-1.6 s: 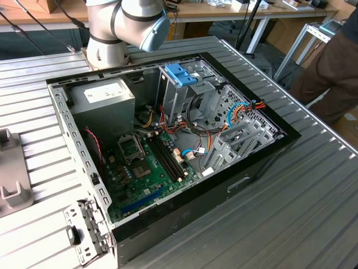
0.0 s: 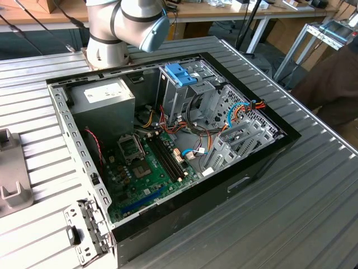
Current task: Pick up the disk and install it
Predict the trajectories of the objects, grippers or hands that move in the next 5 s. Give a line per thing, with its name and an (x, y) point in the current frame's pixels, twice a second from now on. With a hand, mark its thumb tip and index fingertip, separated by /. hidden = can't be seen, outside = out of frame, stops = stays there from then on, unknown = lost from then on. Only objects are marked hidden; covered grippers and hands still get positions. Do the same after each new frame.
black cable bundle: (339, 11) (315, 41) (298, 69) (285, 85) hidden hidden hidden hidden hidden hidden hidden
gloved hand on the left: outside outside (288, 64)/(285, 66) (272, 80)/(268, 80) (270, 99)/(265, 100) (272, 102)/(269, 103) (286, 94)/(286, 98) outside outside outside outside
gloved hand on the right: outside outside (305, 62)/(303, 68) (290, 79)/(286, 86) outside outside outside outside outside outside outside

